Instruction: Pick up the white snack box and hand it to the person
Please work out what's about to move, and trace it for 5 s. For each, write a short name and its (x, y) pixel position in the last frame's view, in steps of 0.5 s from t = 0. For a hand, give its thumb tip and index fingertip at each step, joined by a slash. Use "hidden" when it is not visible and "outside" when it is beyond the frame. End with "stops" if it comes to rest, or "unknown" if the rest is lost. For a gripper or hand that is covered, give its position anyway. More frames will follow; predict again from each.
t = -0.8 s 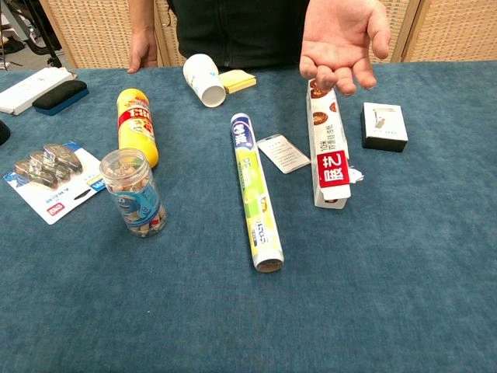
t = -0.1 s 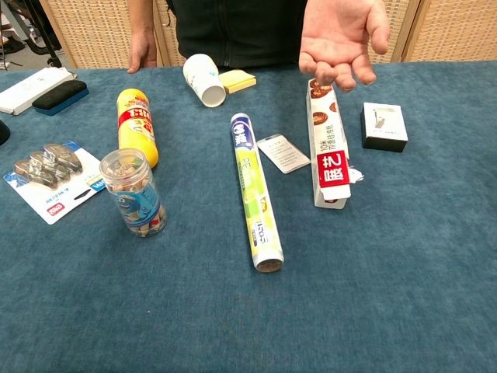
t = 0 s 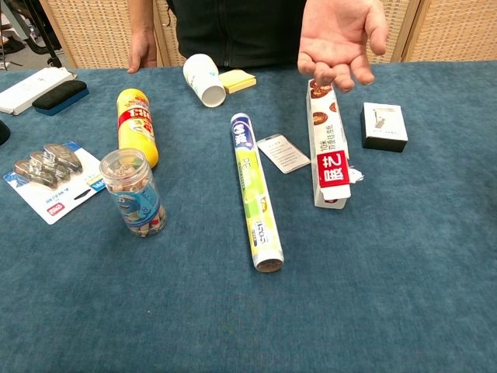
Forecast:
long white box with red label: (327, 141) (327, 141) (327, 141) (327, 141) (327, 141) (346, 142) (367, 138) (378, 131) (425, 114) hidden hidden
small black and white box: (384, 127) (384, 127) (384, 127) (384, 127) (384, 127) (384, 127) (391, 125) (405, 124) (414, 125) stops
black and silver robot hand: outside (408, 177)/(404, 100) (367, 164)/(369, 94) (331, 154)/(339, 89) (316, 161)/(326, 90) (335, 182)/(336, 110) (368, 181)/(372, 113) (387, 156)/(394, 113) (428, 137)/(436, 96) outside outside
human hand on the right: (379, 51)/(367, 81) (374, 54)/(363, 82) (372, 58)/(360, 86) (371, 62)/(358, 89) (373, 60)/(361, 88) (374, 60)/(363, 88) (376, 63)/(365, 90) (378, 65)/(367, 92) (378, 63)/(367, 89) (383, 67)/(372, 93) (387, 77)/(373, 103)

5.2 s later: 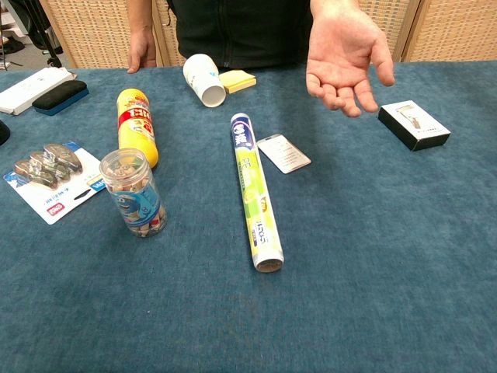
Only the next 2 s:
long white box with red label: hidden hidden (491, 9) (353, 32) (351, 58)
black and silver robot hand: outside outside outside (407, 64)/(444, 2) (429, 85)/(436, 5)
human hand on the right: (389, 82)/(372, 109) (391, 82)/(376, 108) (392, 78)/(377, 103) (389, 72)/(375, 88) (381, 91)/(363, 96)

